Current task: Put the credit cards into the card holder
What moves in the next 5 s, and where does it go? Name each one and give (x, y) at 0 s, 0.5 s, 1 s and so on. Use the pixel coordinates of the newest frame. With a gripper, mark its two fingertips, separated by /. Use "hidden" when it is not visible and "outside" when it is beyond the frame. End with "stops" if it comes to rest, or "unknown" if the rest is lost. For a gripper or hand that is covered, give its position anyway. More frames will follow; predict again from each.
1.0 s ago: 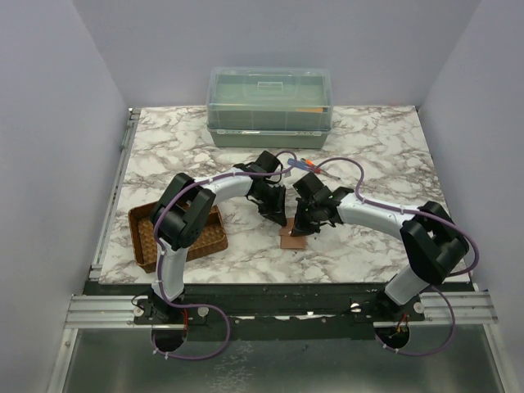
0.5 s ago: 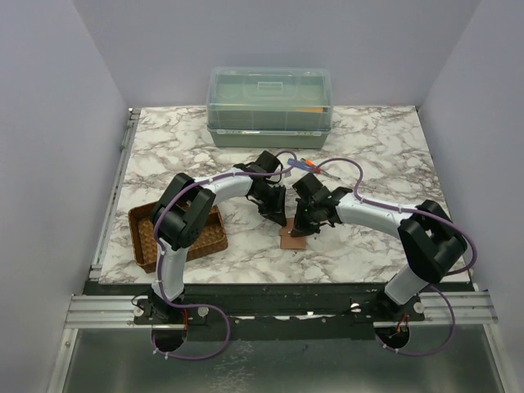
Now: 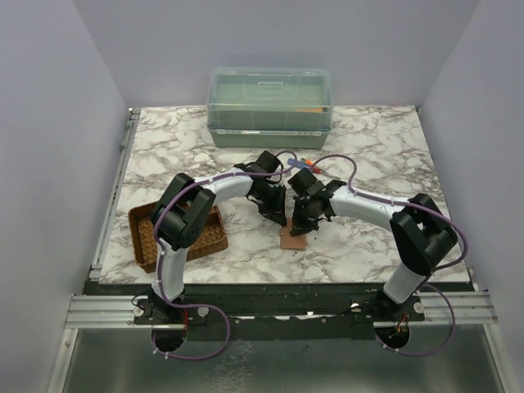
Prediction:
brown leather card holder: (293, 233) (293, 233) (292, 233) (288, 231) (285, 228) stops
robot's left gripper: (285, 224)/(286, 224) (282, 222)/(285, 222) (273, 219)/(274, 219) (288, 230)/(288, 230) (282, 226)/(282, 226) (284, 224)/(284, 224) (283, 225)/(283, 225) (282, 227)/(282, 227) (278, 223)/(282, 222) (267, 198)/(285, 196) (235, 198)/(258, 198)
robot's right gripper: (294, 233)/(294, 233) (294, 233)/(294, 233) (293, 234)/(293, 234) (286, 228)/(286, 228) (285, 228)/(285, 228) (285, 228)/(285, 228) (285, 228)/(285, 228) (286, 227)/(286, 227) (284, 213)/(294, 215) (287, 214)/(312, 218) (263, 221)/(290, 223)

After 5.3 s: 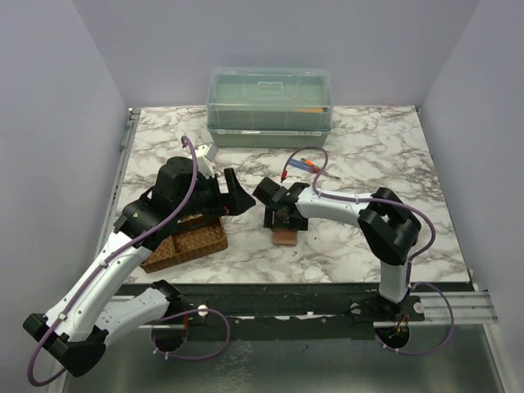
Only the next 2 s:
brown leather card holder: (285, 229) (334, 226) (383, 222) (403, 221) (403, 221)
robot's left gripper: (232, 202)/(255, 202) (231, 202)/(254, 202) (230, 194)/(254, 194) (206, 150)/(233, 152) (168, 129)/(193, 137)
robot's right gripper: (275, 226)/(298, 227) (365, 207)/(381, 219) (394, 204)/(415, 223) (415, 138)/(444, 153) (434, 139)/(471, 144)

